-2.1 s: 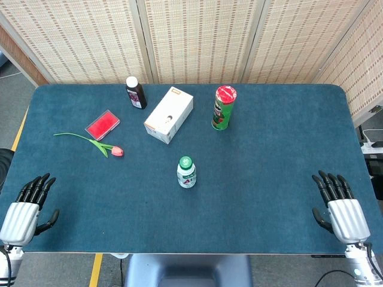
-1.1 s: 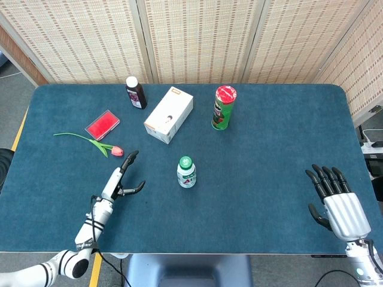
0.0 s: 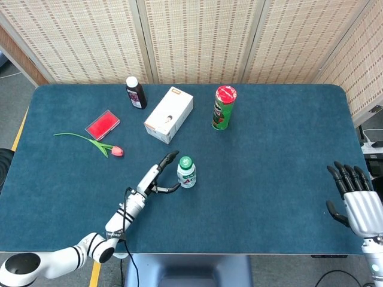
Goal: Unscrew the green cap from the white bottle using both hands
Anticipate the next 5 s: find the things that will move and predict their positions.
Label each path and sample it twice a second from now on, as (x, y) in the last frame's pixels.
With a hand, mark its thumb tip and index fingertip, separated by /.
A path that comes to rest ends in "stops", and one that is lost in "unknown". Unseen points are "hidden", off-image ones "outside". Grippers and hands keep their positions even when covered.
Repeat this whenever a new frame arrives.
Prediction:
white bottle: (187, 175) (187, 175) (189, 178) (191, 179) (194, 179) (195, 177) (197, 178) (200, 179) (203, 183) (201, 185) (198, 185)
green bottle cap: (186, 163) (186, 163) (192, 169) (191, 166) (196, 165) (199, 164) (201, 165) (200, 166) (198, 169) (199, 174) (200, 174)
left robot hand: (180, 184)/(178, 152) (192, 184)/(191, 152) (196, 182)/(191, 161) (198, 181)/(190, 161) (202, 180)/(194, 160) (204, 179)/(196, 158) (206, 180)/(199, 159) (209, 181)/(201, 161) (210, 185)/(204, 163) (209, 189)/(207, 169) (206, 189)/(207, 169)
right robot hand: (328, 202)/(328, 167) (332, 203)/(333, 167) (330, 202)/(329, 166) (298, 191)/(289, 163) (263, 181)/(249, 163) (237, 178)/(224, 161) (225, 176)/(212, 160) (218, 177)/(206, 161) (215, 179)/(203, 162) (213, 180)/(203, 164) (214, 182)/(205, 165)

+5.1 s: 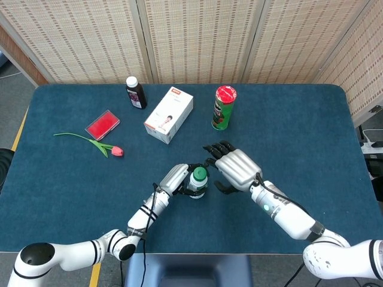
white bottle: (197, 185) (198, 188) (200, 192) (203, 195) (202, 195) (201, 194) stops
green bottle cap: (200, 174) (203, 177) (205, 180) (208, 183) (209, 183) (208, 183) (207, 182) (208, 182) (210, 183) (209, 181) (207, 179)
left robot hand: (206, 189)/(206, 169) (207, 193)/(207, 171) (209, 197)/(208, 175) (210, 200)/(210, 177) (210, 200)/(210, 177) (210, 200)/(209, 176) (209, 200)/(209, 175) (210, 200)/(210, 175) (211, 200)/(211, 176) (210, 199)/(209, 175) (209, 198)/(208, 173)
right robot hand: (215, 182)/(205, 166) (217, 181)/(208, 165) (217, 184)/(207, 168) (214, 188)/(206, 172) (213, 191)/(203, 176) (211, 189)/(204, 181) (217, 182)/(209, 176) (221, 181)/(212, 172) (219, 186)/(209, 174) (216, 192)/(205, 181) (222, 186)/(209, 174)

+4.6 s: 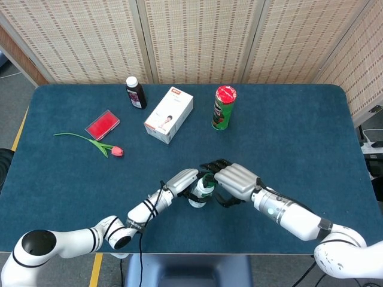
white bottle: (201, 193) (200, 192) (200, 192) (201, 192) (201, 191) (194, 181) (187, 177) stops
green bottle cap: (209, 181) (207, 179) (208, 178) (210, 180) (216, 188) (220, 199) (220, 203) stops
left robot hand: (210, 199)/(209, 174) (208, 197)/(208, 173) (208, 197)/(208, 173) (209, 198)/(209, 174) (209, 198)/(209, 174) (203, 187)/(204, 169) (196, 182)/(198, 169) (196, 188)/(199, 163) (198, 189)/(201, 155) (194, 186)/(196, 149) (170, 178)/(168, 138)
right robot hand: (215, 194)/(204, 182) (223, 184)/(211, 172) (226, 181)/(214, 169) (220, 186)/(208, 174) (219, 188)/(206, 172) (228, 181)/(214, 161) (243, 176)/(227, 152) (250, 177)/(234, 151) (252, 177)/(236, 151) (254, 177)/(238, 150) (262, 179)/(248, 148)

